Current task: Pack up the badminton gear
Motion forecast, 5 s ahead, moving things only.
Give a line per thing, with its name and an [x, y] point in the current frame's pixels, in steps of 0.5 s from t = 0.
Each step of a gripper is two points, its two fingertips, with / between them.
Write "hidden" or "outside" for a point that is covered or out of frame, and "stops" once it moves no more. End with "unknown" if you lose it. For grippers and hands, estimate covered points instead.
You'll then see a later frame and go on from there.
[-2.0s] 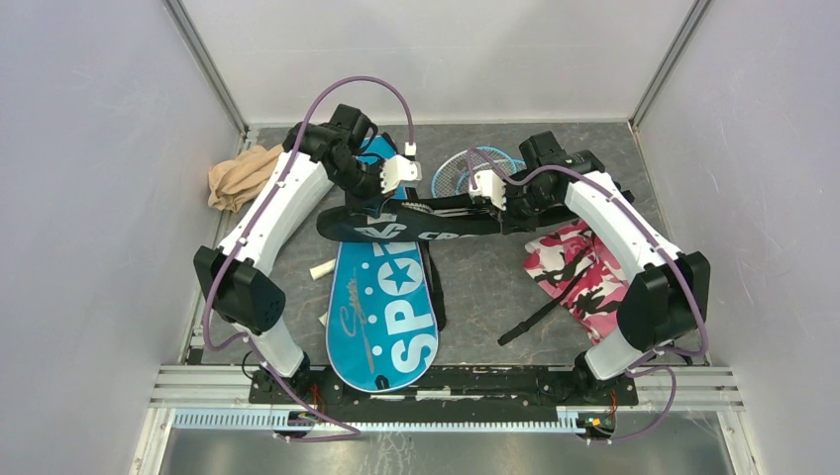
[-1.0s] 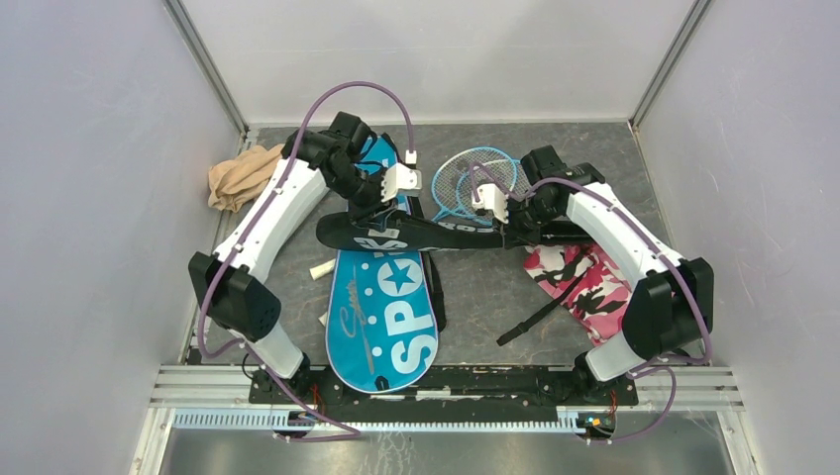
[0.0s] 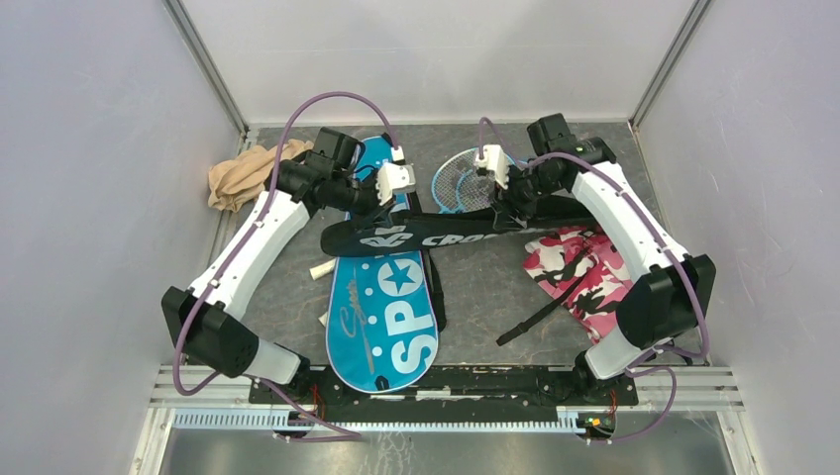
robot's left gripper: [391, 219]/[392, 224] [405, 209]/[406, 212] [409, 208]/[411, 211] [409, 209]/[411, 211] [409, 210]/[411, 212] [408, 209]/[409, 211] [404, 209]/[406, 212] [398, 209]/[399, 213] [391, 210]/[392, 213] [383, 213]/[384, 216] [383, 222]/[383, 226]
robot's right gripper: [494, 226]/[497, 206] [447, 203]/[452, 182] [421, 209]/[426, 191] [419, 206]/[422, 196] [425, 202]/[425, 200] [433, 203]/[433, 202] [455, 204]/[456, 203] [504, 208]/[504, 207] [567, 205]/[568, 204] [606, 206]/[606, 205] [603, 217]/[604, 216]

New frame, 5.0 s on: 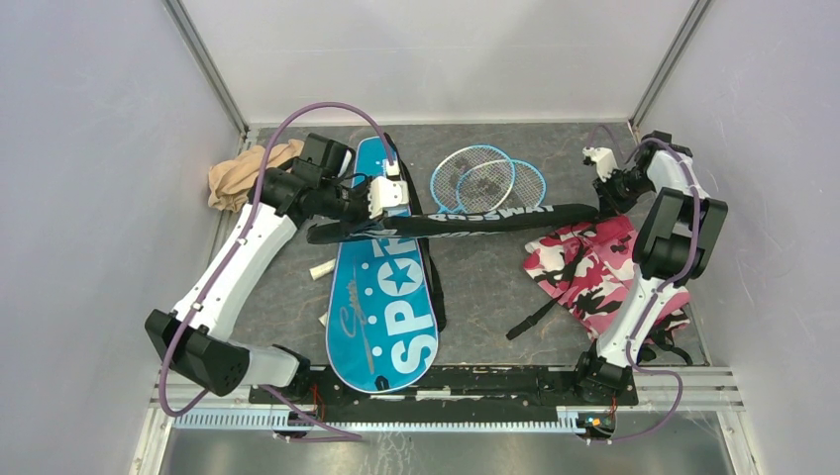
black Crossway racket bag: [449, 223] [426, 197] [398, 166] [402, 159] [462, 194] [523, 229] [554, 253] [546, 261] [541, 266] stops
robot's left gripper: [383, 223]/[383, 226] [387, 196]/[388, 199] [385, 147]/[387, 150] [383, 134]/[384, 137] [480, 152]/[481, 155] [541, 239]/[542, 242] [534, 295]/[534, 326] [500, 246]/[506, 291] [386, 198]/[414, 220] [397, 233]/[429, 247] [396, 247]/[425, 261]
robot's right gripper: [603, 217]/[603, 216] [602, 204]/[620, 186] [600, 187]/[621, 166] [584, 208]/[603, 190] [600, 190]/[629, 182] [635, 151]/[671, 147] [607, 179]/[638, 175] [564, 192]/[590, 182] [510, 210]/[529, 194] [508, 219]/[528, 204] [514, 217]/[534, 203]

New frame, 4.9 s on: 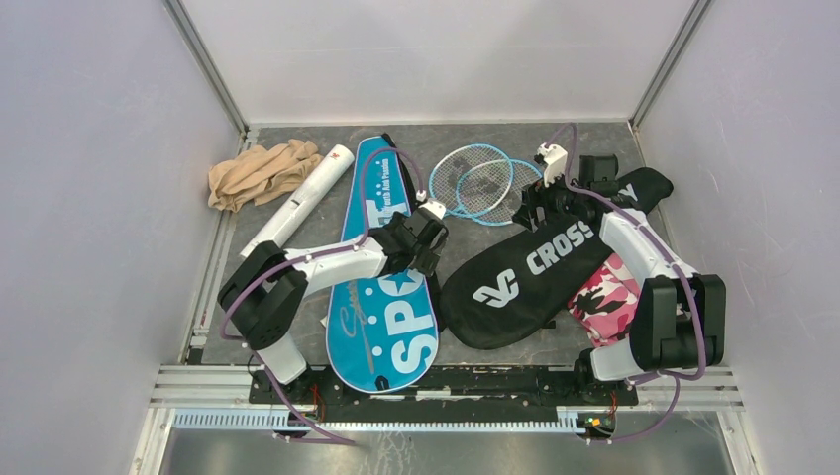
blue Sport racket bag: [382, 279] [374, 274] [369, 270] [368, 270] [367, 262] [382, 233] [397, 204] [403, 194] [417, 203] [436, 206] [452, 211]
robot's left gripper: [396, 246]/[426, 260] [400, 250]/[417, 258] [405, 250]/[406, 250] [394, 246]/[411, 254] [400, 248]/[401, 249] [389, 226]/[389, 226] [390, 185]/[390, 185] [403, 173]/[403, 173] [418, 185]/[418, 185] [427, 189]/[427, 189] [430, 177]/[430, 181]
robot's right gripper: [514, 217]/[534, 202] [514, 218]/[534, 203] [513, 218]/[533, 204] [512, 219]/[532, 204] [512, 220]/[530, 206] [512, 218]/[530, 203] [512, 198]/[530, 181] [524, 180]/[544, 145] [510, 207]/[521, 168] [492, 220]/[496, 199] [495, 208]/[495, 208]

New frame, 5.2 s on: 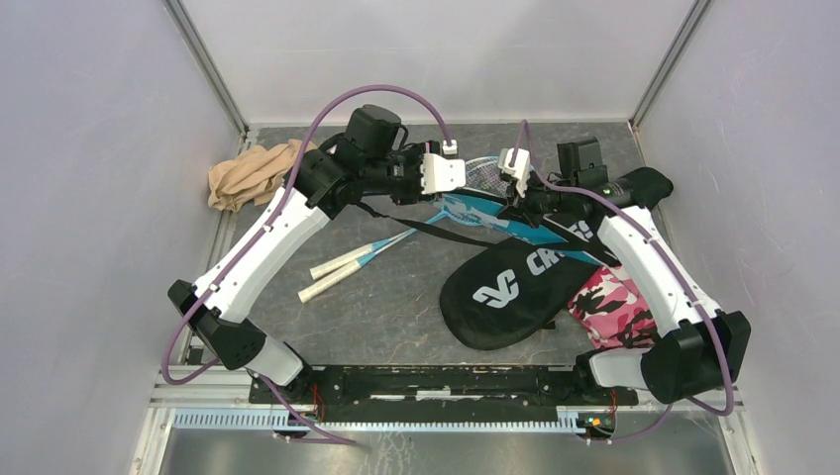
blue Sport racket bag: [459, 214] [437, 233] [447, 225] [449, 226] [452, 235] [453, 236] [458, 238] [464, 241] [470, 244] [466, 241] [459, 236]
robot's left gripper: [434, 167]/[435, 191] [438, 184]/[433, 229] [457, 252]/[439, 295] [439, 267]/[425, 302] [459, 256]/[444, 294] [444, 266]/[428, 301] [437, 259]/[437, 259] [438, 229]/[438, 229] [446, 238]/[446, 238] [462, 237]/[462, 237] [470, 240]/[470, 240]
robot's right gripper: [497, 212]/[497, 212] [494, 219]/[494, 219] [488, 209]/[488, 209] [490, 216]/[490, 216] [491, 226]/[491, 226] [491, 228]/[491, 228] [495, 233]/[495, 233] [509, 261]/[513, 243] [518, 223]/[532, 191] [530, 233]/[536, 207] [527, 263]/[530, 244]

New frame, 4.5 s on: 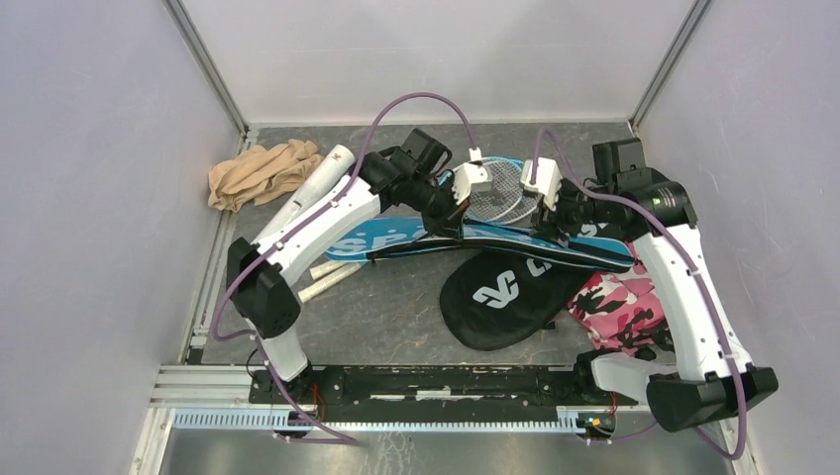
blue Sport racket bag: [466, 241] [459, 236] [449, 236] [438, 236] [430, 236] [431, 236] [434, 237] [441, 239] [453, 249] [466, 253] [478, 255]
robot's left gripper: [462, 237]/[462, 237] [469, 240]/[469, 240] [470, 241]/[470, 241] [469, 235]/[469, 235] [472, 236]/[472, 236] [475, 235]/[475, 235] [475, 237]/[475, 237] [471, 229]/[471, 229] [452, 213]/[453, 213] [436, 215]/[446, 219] [457, 210]/[463, 234]
robot's right gripper: [530, 232]/[536, 206] [527, 263]/[530, 244] [517, 255]/[521, 227] [509, 234]/[515, 211] [504, 234]/[509, 208] [499, 230]/[504, 203] [492, 232]/[493, 217] [496, 225]/[496, 225] [505, 238]/[505, 238] [509, 225]/[509, 225] [507, 221]/[507, 221]

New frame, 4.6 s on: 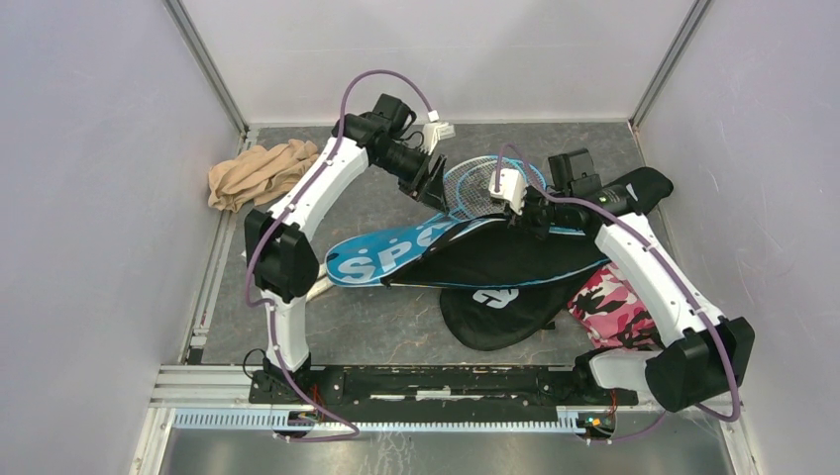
blue Sport racket bag: [470, 253] [481, 256] [491, 258] [500, 260] [506, 258] [512, 256] [518, 255] [560, 243] [587, 231] stops
robot's left gripper: [438, 205]/[449, 213] [467, 220]/[470, 248] [457, 214]/[460, 234] [455, 237]/[455, 237] [461, 235]/[461, 235] [463, 236]/[463, 236] [460, 205]/[460, 238] [430, 135]/[454, 166] [416, 175]/[440, 198] [415, 207]/[428, 223] [418, 217]/[427, 230]
robot's right gripper: [509, 224]/[509, 224] [509, 221]/[509, 221] [513, 226]/[513, 226] [509, 234]/[510, 229] [493, 234]/[496, 219] [486, 234]/[489, 221] [490, 214]/[490, 214] [552, 190]/[552, 190] [606, 176]/[606, 176] [611, 185]/[611, 185] [606, 186]/[606, 186]

